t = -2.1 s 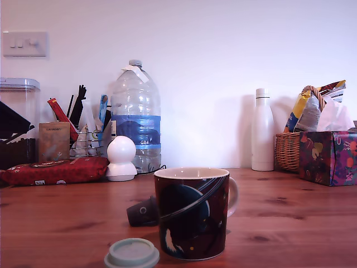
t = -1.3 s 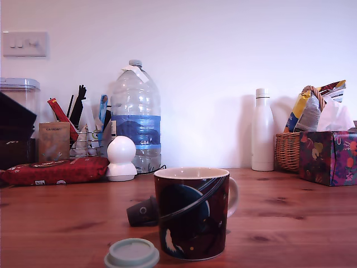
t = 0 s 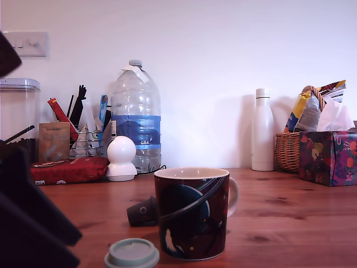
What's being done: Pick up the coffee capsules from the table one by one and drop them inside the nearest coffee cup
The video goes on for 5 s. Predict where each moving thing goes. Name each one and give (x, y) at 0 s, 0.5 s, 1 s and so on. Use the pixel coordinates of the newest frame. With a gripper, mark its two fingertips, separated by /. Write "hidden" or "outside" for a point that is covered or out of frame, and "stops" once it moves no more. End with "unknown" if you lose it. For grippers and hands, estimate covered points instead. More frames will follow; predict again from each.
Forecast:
mint green coffee capsule: (133, 265) (133, 265) (133, 265) (133, 265) (133, 265) (134, 264) (138, 263) (147, 249) (158, 232) (167, 166) (148, 128)
gripper: (73, 241)/(73, 263) (89, 262)/outside (95, 254)/outside (101, 267)/outside outside outside outside outside outside (168, 182)/(173, 188) (139, 148)/(145, 151)

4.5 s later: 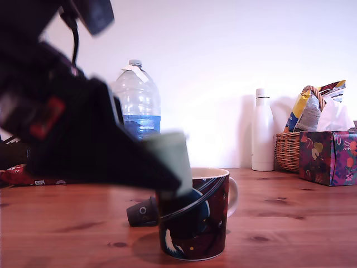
mint green coffee capsule: (167, 166) (148, 128) (155, 132) (184, 135) (188, 150) (187, 160) hidden hidden hidden hidden hidden
gripper: (168, 182)/(173, 188) (139, 148)/(145, 151) (156, 129)/(164, 129) (181, 156)/(190, 155) (177, 181)/(187, 181) (177, 181)/(187, 181) (174, 178)/(197, 179) (175, 146)/(199, 141) (175, 97)/(182, 94) (116, 100)/(116, 100) (88, 135)/(88, 135)

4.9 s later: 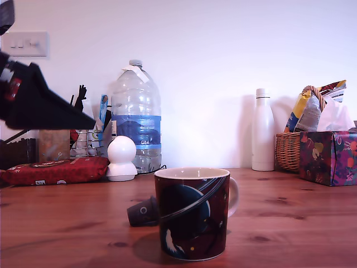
dark brown coffee capsule: (144, 213) (144, 213) (144, 213) (144, 213) (144, 213) (144, 213) (144, 213) (145, 213) (145, 213) (131, 183) (120, 138)
gripper: (92, 127)/(92, 127) (79, 151)/(79, 151) (75, 165)/(81, 165) (84, 177)/(97, 181) (97, 192)/(114, 200) (128, 205)/(147, 214) (138, 218)/(155, 223) (141, 222)/(149, 224) (142, 224)/(147, 225) (120, 213)/(126, 214) (112, 155)/(118, 151)

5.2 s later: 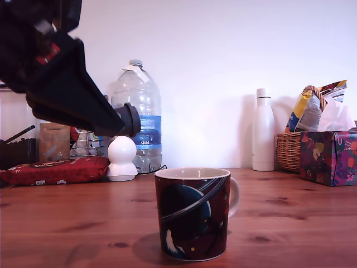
dark brown coffee capsule: (119, 121) (127, 106) (167, 100) (194, 125) (186, 165) (185, 167) hidden hidden hidden hidden hidden
gripper: (113, 138)/(118, 133) (119, 126)/(124, 120) (157, 118)/(164, 112) (193, 138)/(202, 135) (173, 178)/(183, 179) (176, 176)/(186, 177) (175, 173)/(198, 173) (179, 149)/(207, 145) (168, 98)/(178, 93) (82, 130)/(82, 130) (7, 121)/(7, 121)

